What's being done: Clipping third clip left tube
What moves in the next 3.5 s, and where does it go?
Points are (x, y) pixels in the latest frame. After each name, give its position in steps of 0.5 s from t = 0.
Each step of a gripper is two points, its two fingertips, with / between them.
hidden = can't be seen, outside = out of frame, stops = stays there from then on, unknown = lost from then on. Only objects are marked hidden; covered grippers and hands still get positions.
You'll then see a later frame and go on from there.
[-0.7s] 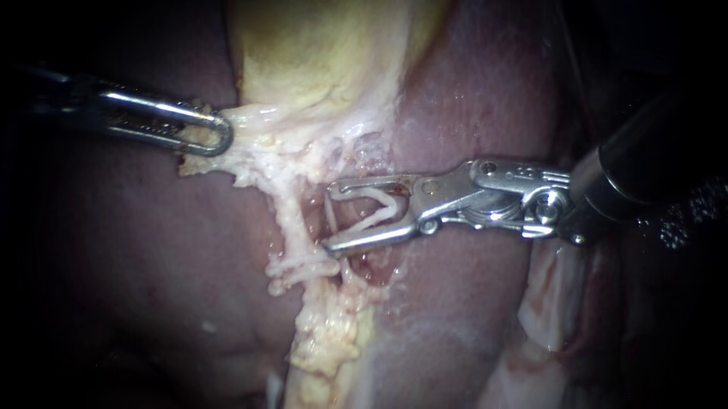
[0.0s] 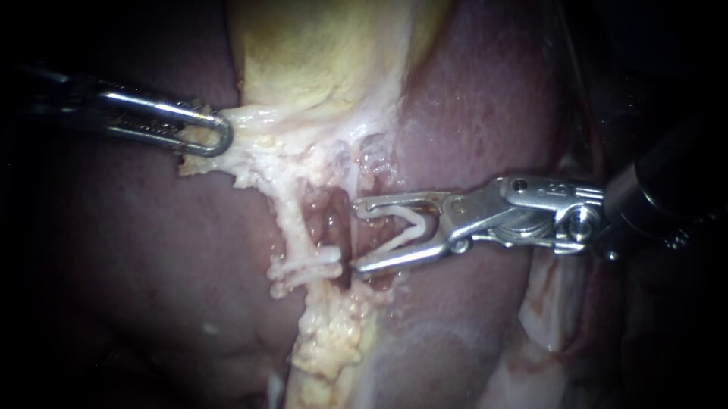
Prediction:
white surgical clip: (394, 231) (388, 231) (383, 232) (373, 234) (343, 237) (302, 236) (286, 232) (283, 230)
right gripper: (355, 204)/(353, 267) (349, 207)/(348, 268) (343, 209)/(343, 269) (333, 211)/(333, 271) (308, 215)/(301, 275) (262, 213)/(260, 272) (242, 208)/(242, 269) (238, 204)/(235, 265)

